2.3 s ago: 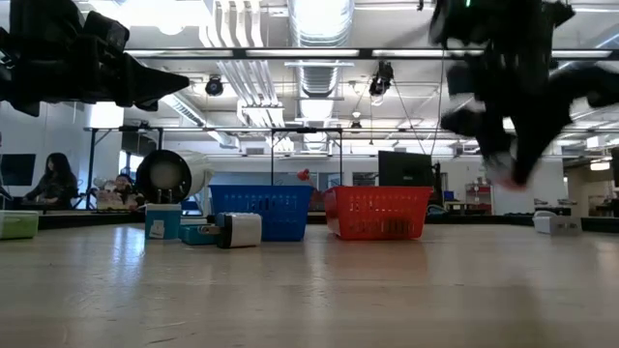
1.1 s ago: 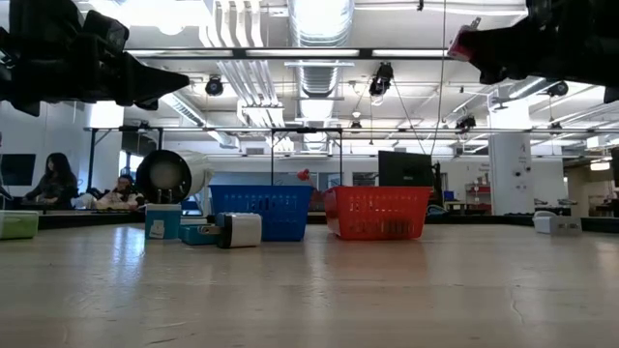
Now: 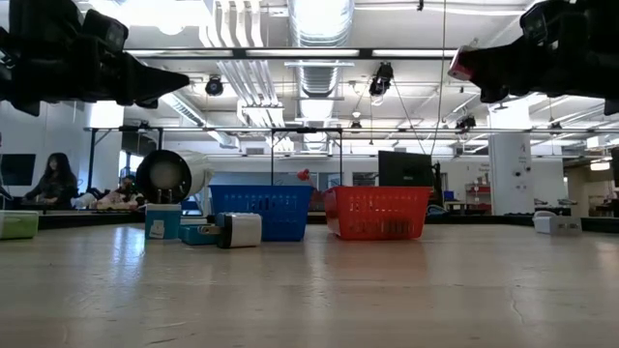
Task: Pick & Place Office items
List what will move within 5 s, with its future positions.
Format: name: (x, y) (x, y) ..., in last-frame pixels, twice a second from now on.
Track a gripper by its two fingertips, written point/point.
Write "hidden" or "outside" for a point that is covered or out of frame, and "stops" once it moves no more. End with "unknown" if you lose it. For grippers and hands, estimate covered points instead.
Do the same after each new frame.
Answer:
pink wall charger: (463, 63) (457, 70) (450, 78) (418, 108) (377, 154) (360, 188) hidden hidden hidden hidden hidden
robot's left gripper: (188, 79)/(188, 79) (188, 65)/(188, 65) stops
robot's right gripper: (457, 59)/(451, 64) (457, 59)/(451, 65) (454, 64)/(449, 70) (412, 105)/(411, 109) (362, 161)/(362, 163) (356, 195)/(355, 195) (359, 200)/(358, 199) (357, 177)/(354, 178) (403, 76)/(397, 82) (451, 58)/(451, 58) (468, 59)/(468, 59)

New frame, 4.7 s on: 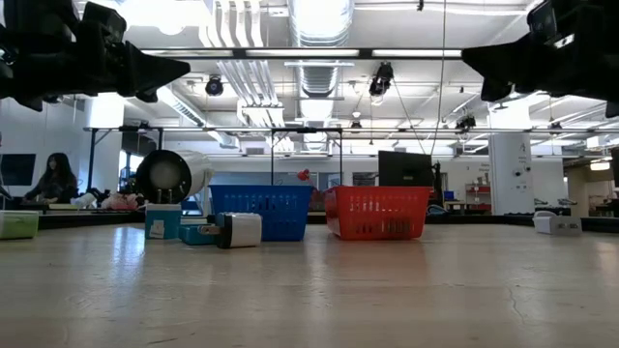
robot's left gripper: (189, 66)/(189, 66) (192, 63)/(192, 63) (193, 66)/(193, 66) (195, 61)/(195, 61) (219, 103)/(219, 103) (282, 97)/(279, 99) (303, 157)/(275, 163) (314, 177)/(282, 182) (302, 205)/(268, 209) (300, 218)/(264, 224) (296, 222)/(262, 228)
robot's right gripper: (461, 55)/(461, 55) (462, 71)/(462, 71) (449, 88)/(449, 88) (446, 98)/(446, 98) (446, 95)/(446, 95) (448, 100)/(448, 100) (450, 111)/(450, 111) (451, 122)/(451, 122) stops

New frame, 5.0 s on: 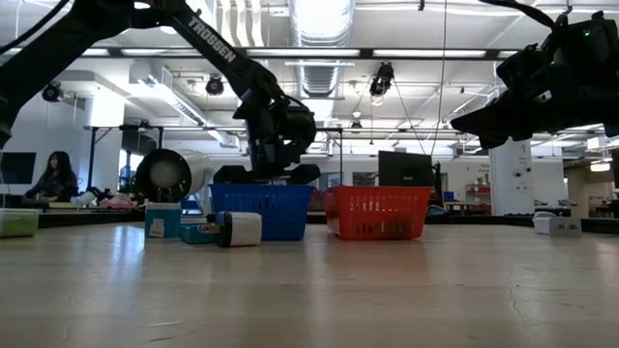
large white power adapter: hidden hidden hidden hidden hidden hidden hidden hidden (233, 136) (204, 51) (179, 36)
robot's left gripper: (296, 222)/(262, 228) (284, 224)/(266, 226) (274, 223)/(269, 223) (230, 223)/(226, 223) (233, 211)/(229, 210) (249, 218)/(235, 216) (244, 232)/(226, 237) (243, 229)/(238, 230) (239, 176)/(237, 176) (222, 33)/(220, 30) (181, 41)/(178, 38)
robot's right gripper: (451, 124)/(451, 124) (450, 122)/(450, 122) (450, 121)/(450, 121) (450, 121)/(450, 121) (450, 118)/(450, 118) (450, 117)/(450, 117) (450, 116)/(449, 117) (449, 116)/(449, 116) (448, 109)/(448, 109) (447, 97)/(447, 97) (447, 72)/(447, 72)

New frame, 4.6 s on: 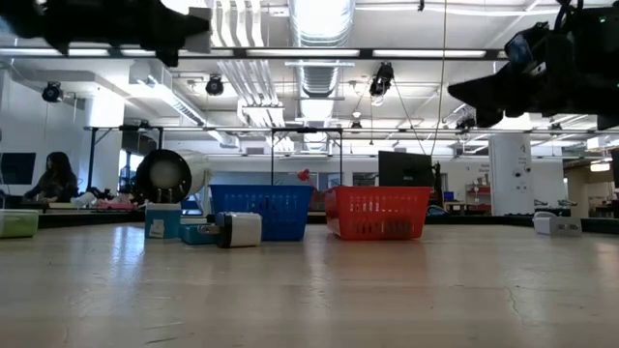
large white power adapter: (197, 30) (174, 37) (155, 45) (159, 45) (200, 59) (261, 123) (279, 178) hidden hidden hidden hidden
robot's left gripper: (210, 28)/(208, 25) (177, 39)/(175, 36) (167, 42)/(164, 39) (168, 45)/(165, 42) (208, 50)/(206, 47) (274, 128)/(272, 126) (291, 187)/(289, 186) (283, 203)/(282, 204) (281, 205)/(280, 205) (284, 193)/(280, 193) (265, 56)/(261, 53)
robot's right gripper: (447, 90)/(447, 90) (446, 73)/(446, 73) (443, 79)/(443, 79) stops

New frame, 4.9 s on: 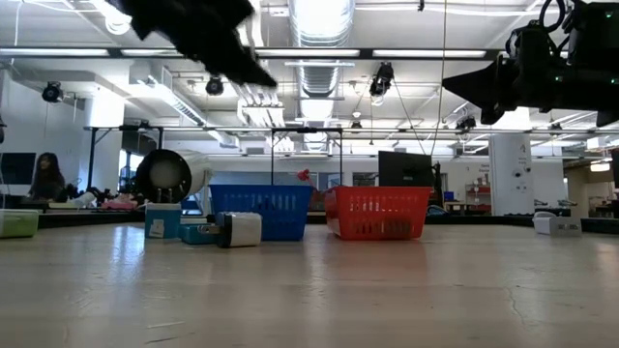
white wall charger: (558, 225) (558, 225) (558, 225) (558, 225) (558, 225) (558, 225) (558, 225) (558, 225) (558, 225) (554, 225) (543, 225)
robot's left gripper: (277, 83)/(271, 79) (209, 39)/(209, 39) (188, 60)/(188, 60) (182, 63)/(182, 63) stops
robot's right gripper: (441, 84)/(441, 84) (441, 84)/(441, 84) (441, 85)/(441, 85) (440, 94)/(440, 94) (440, 94)/(440, 94) (439, 97)/(439, 97) (461, 132)/(461, 132) (534, 173)/(535, 173) (531, 165)/(537, 173) (552, 196)/(571, 197) (530, 213)/(551, 218)

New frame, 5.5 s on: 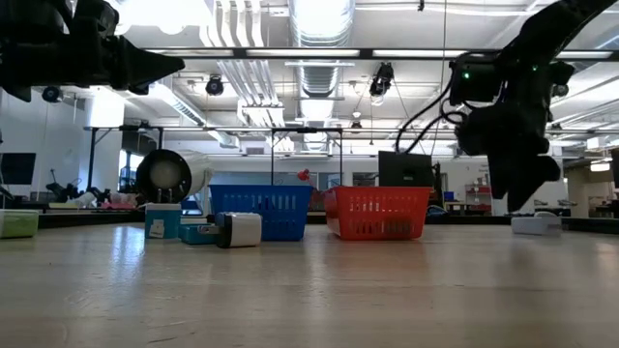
white wall charger: (533, 225) (525, 225) (517, 225) (509, 225) (509, 225) (511, 225) (462, 166) (440, 81) (467, 54) (480, 63) (481, 76)
robot's right gripper: (499, 196)/(513, 210) (514, 186)/(533, 189) (516, 224)/(533, 223) (501, 207)/(514, 209) (504, 219)/(527, 216) (505, 239)/(518, 235) (455, 187)/(461, 190) (419, 46)/(418, 57) (462, 48)/(458, 58) (479, 62)/(473, 70) (477, 70)/(471, 78)

